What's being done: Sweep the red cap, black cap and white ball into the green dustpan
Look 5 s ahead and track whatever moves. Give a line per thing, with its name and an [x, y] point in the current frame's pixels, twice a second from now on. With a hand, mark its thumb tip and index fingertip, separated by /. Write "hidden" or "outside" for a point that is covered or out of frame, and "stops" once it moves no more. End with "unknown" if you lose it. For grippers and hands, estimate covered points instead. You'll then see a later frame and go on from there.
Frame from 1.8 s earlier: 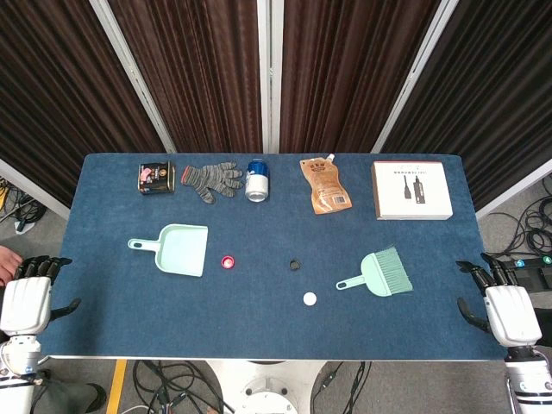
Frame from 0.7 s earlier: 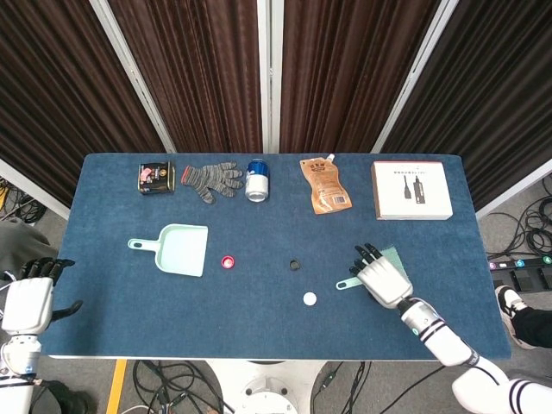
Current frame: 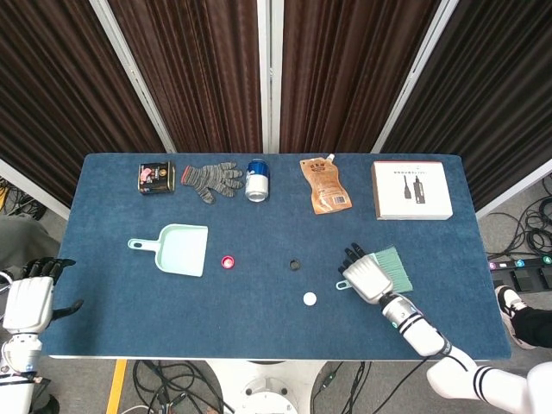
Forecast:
green dustpan: [175, 250] [175, 250] [175, 250] [175, 250] [175, 250] [175, 250] [178, 250] [187, 251] [196, 256] [198, 258] [199, 260]
green hand brush: [380, 273] [382, 273] [391, 254] [401, 234] [399, 238] [400, 241] [396, 247] [355, 266] [317, 280] [303, 286] [290, 287]
left robot hand: [82, 301]/[75, 262] [90, 292]/[85, 253] [130, 272]/[137, 232] [150, 258]/[160, 219] [147, 259]/[154, 227] [147, 257]/[154, 228] [150, 256]/[159, 227] [159, 255]/[171, 227] [167, 259]/[182, 230] [169, 261]/[185, 233] [170, 263]/[186, 235]
right robot hand: [349, 283]/[338, 269] [352, 281]/[341, 267] [370, 260]/[362, 241] [380, 235]/[376, 216] [379, 239]/[374, 221] [379, 242]/[375, 224] [375, 248]/[370, 230] [338, 268]/[332, 250] [302, 282]/[296, 264] [288, 289]/[283, 270] [275, 290]/[272, 272]

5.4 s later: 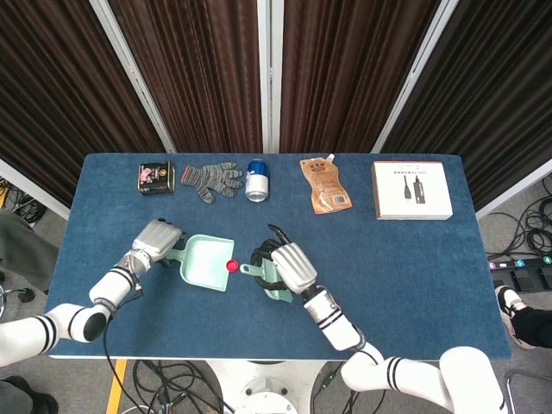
green dustpan: [200, 261] [206, 260] [220, 263] [230, 268] [240, 272] [243, 274] stops
green hand brush: [271, 277] [287, 262] [276, 271] [269, 278] [262, 277] [259, 279] [266, 281] [257, 281] [260, 274] [322, 267] [352, 270]
red bottle cap: [232, 266] [235, 264] [248, 267] hidden hidden hidden hidden hidden hidden [256, 277] [256, 277]
white ball: hidden [278, 292] [278, 292] hidden hidden hidden hidden hidden hidden [259, 292] [260, 292]
left robot hand: [171, 264]/[186, 237] [179, 263]/[192, 235] [191, 265]/[207, 238] [202, 268]/[219, 242] [212, 270]/[229, 246] [216, 272]/[233, 246] [216, 274]/[234, 248] [218, 275]/[235, 250] [218, 272]/[235, 246] [207, 255]/[217, 224] [157, 245]/[160, 207]
right robot hand: [256, 279]/[253, 261] [271, 265]/[267, 248] [260, 275]/[252, 260] [251, 281]/[244, 266] [245, 280]/[239, 266] [242, 281]/[237, 266] [250, 284]/[245, 270] [243, 285]/[238, 270] [245, 279]/[241, 264] [306, 275]/[296, 259] [345, 275]/[324, 248]

